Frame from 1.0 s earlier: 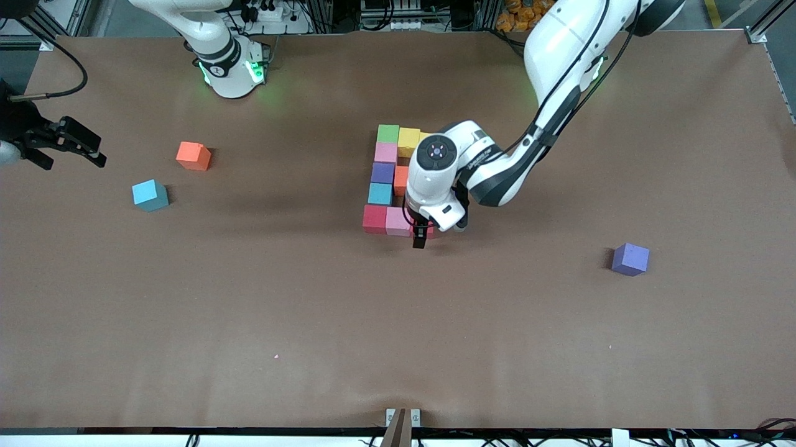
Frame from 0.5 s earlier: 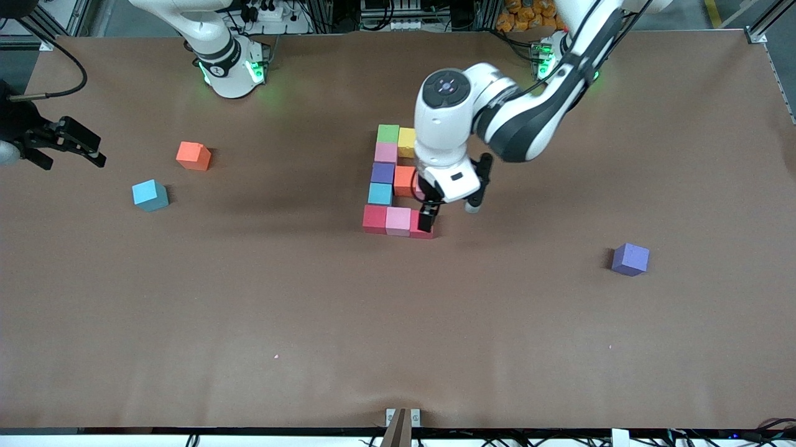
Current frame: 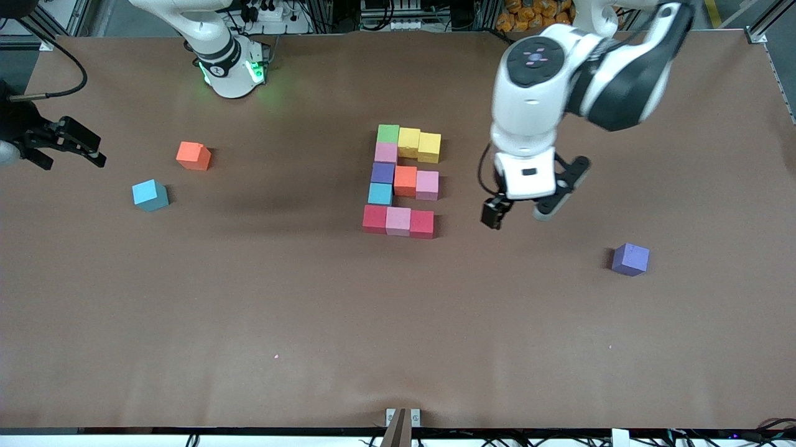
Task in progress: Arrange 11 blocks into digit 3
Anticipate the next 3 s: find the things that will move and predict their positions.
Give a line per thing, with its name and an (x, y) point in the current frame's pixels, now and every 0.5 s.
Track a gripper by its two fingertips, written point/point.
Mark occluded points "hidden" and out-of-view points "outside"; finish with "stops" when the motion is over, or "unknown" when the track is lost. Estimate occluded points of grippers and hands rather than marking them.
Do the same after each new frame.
robot's left gripper: (497, 227)/(523, 196) (563, 215)/(606, 198) (659, 189)/(710, 182) (683, 178)/(736, 172) (674, 168)/(728, 164) (663, 158)/(716, 156) (660, 152)/(713, 150)

